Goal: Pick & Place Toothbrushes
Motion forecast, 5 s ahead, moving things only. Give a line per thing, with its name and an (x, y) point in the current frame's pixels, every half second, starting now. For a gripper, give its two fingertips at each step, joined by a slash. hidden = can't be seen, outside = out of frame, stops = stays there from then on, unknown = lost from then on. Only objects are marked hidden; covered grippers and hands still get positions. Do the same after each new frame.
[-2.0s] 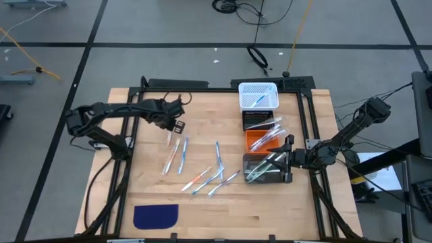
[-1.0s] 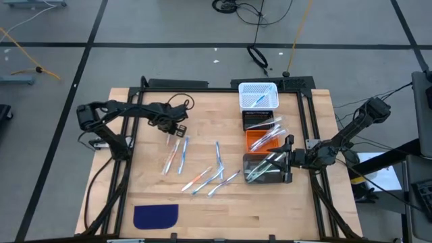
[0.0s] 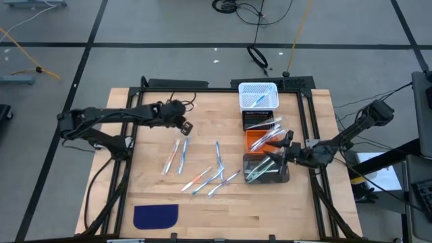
orange and white wrapped toothbrush: hidden (208, 117) (221, 122) (242, 130) (245, 130) (245, 130) (249, 126) (255, 120) (262, 116) stops
robot's left gripper: (186, 120)/(186, 120) (206, 119)/(206, 119) (222, 122)/(222, 122) (242, 133)/(242, 133) (244, 133)/(244, 133) (244, 133)/(244, 133) (237, 126)/(238, 128) stops
robot's right gripper: (263, 151)/(265, 143) (260, 137)/(263, 131) (255, 133)/(257, 127) (248, 129)/(249, 123) (248, 129)/(249, 123) (247, 126)/(248, 125) (252, 121)/(252, 120) (258, 113)/(259, 113) (271, 108)/(271, 108) (269, 109)/(269, 109) (265, 109)/(266, 109)

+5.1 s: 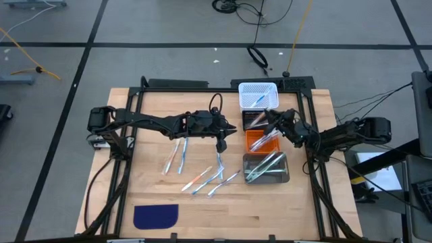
blue wrapped toothbrush: (184, 155) (184, 155) (184, 155) (184, 155) (184, 155) (184, 155) (184, 155) (184, 155) (184, 155) (182, 157) (193, 150)
robot's left gripper: (236, 128)/(237, 130) (235, 124)/(236, 127) (232, 126)/(233, 129) (215, 142)/(215, 145) (189, 146)/(190, 148) (183, 148)/(184, 150) (181, 151)/(183, 153) (182, 153)/(186, 156) (179, 153)/(186, 158) (180, 158)/(184, 160) (188, 154)/(188, 154)
robot's right gripper: (264, 109)/(266, 108) (262, 110)/(269, 106) (265, 110)/(271, 104) (259, 128)/(263, 119) (259, 139)/(261, 129) stops

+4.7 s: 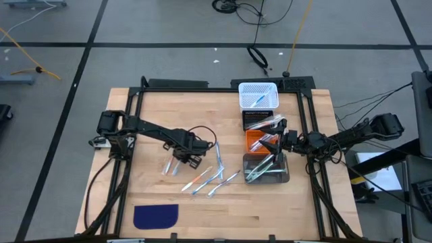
blue wrapped toothbrush: (182, 157) (200, 146) (226, 144) (252, 142) (251, 143) (250, 144) (250, 142) (250, 141) (252, 136) (258, 115) (263, 92)
robot's left gripper: (181, 159)/(181, 159) (199, 146)/(199, 146) (238, 139)/(238, 140) (251, 145)/(251, 146) (252, 146)/(252, 146) (251, 142)/(251, 142) (250, 139)/(250, 140) (251, 139)/(251, 139) (248, 137)/(249, 140) (238, 132)/(240, 136) (239, 135)/(240, 140)
robot's right gripper: (259, 140)/(260, 130) (259, 140)/(260, 131) (259, 138)/(260, 130) (255, 139)/(256, 130) (249, 140)/(250, 131) (252, 137)/(253, 129) (252, 141)/(252, 133) (245, 137)/(246, 134) (246, 132)/(246, 131) (254, 107)/(255, 106) (262, 85)/(262, 85)

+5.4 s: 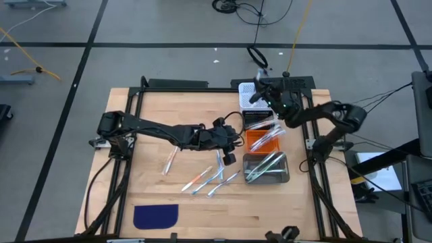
blue wrapped toothbrush: (259, 85) (257, 86) (251, 87) (248, 84) stops
robot's left gripper: (240, 137)/(241, 141) (240, 137)/(241, 141) (239, 137)/(241, 141) (224, 138)/(225, 142) (189, 140)/(191, 143) (174, 151)/(177, 153) (169, 152)/(172, 154) (170, 155)/(173, 158) (168, 156)/(171, 158) (165, 159)/(168, 161) (165, 161)/(169, 163)
robot's right gripper: (255, 79)/(255, 78) (254, 79)/(255, 79) (250, 81)/(256, 78) (251, 93)/(257, 88) (246, 125)/(249, 117) (245, 139)/(247, 130) stops

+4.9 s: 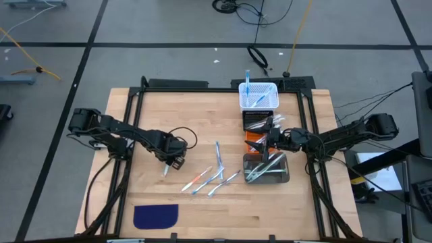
orange and white wrapped toothbrush: (170, 159) (170, 159) (179, 153) hidden (226, 132) (231, 131) (232, 130) (237, 125) (248, 117) (258, 110) (258, 110)
robot's left gripper: (167, 161)/(170, 163) (167, 161)/(168, 162) (184, 151)/(184, 151) (217, 141)/(217, 141) (227, 133)/(227, 133) (234, 135)/(234, 135) (234, 130)/(234, 131) (232, 125)/(233, 129) stops
robot's right gripper: (245, 140)/(246, 131) (245, 141)/(246, 131) (245, 140)/(246, 131) (246, 139)/(247, 130) (241, 134)/(243, 125) (236, 129)/(238, 120) (237, 124)/(237, 123) (239, 121)/(239, 121) (250, 110)/(250, 110) (265, 104)/(265, 104) (260, 107)/(260, 107)

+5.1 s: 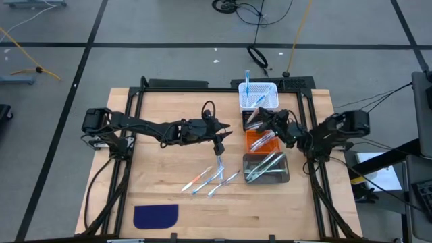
orange and white wrapped toothbrush: (257, 111) (249, 114) (242, 117) (234, 119) (231, 119) (230, 119) (229, 118) (228, 117) (238, 118) (244, 119) (246, 119)
robot's left gripper: (230, 126)/(233, 131) (230, 126)/(233, 131) (230, 126)/(232, 132) (224, 124)/(226, 130) (222, 125)/(223, 130) (220, 121)/(222, 126) (220, 123)/(222, 128) (220, 121)/(220, 122) (234, 124)/(234, 124) (238, 122)/(238, 123) (240, 124)/(240, 124)
robot's right gripper: (259, 108)/(259, 108) (256, 111)/(257, 110) (262, 110)/(267, 107) (259, 118)/(262, 113) (259, 120)/(262, 115) (259, 120)/(262, 115) (260, 120)/(263, 115) (259, 120)/(262, 116) (253, 121)/(255, 116) (246, 122)/(248, 117) (246, 121)/(248, 115)

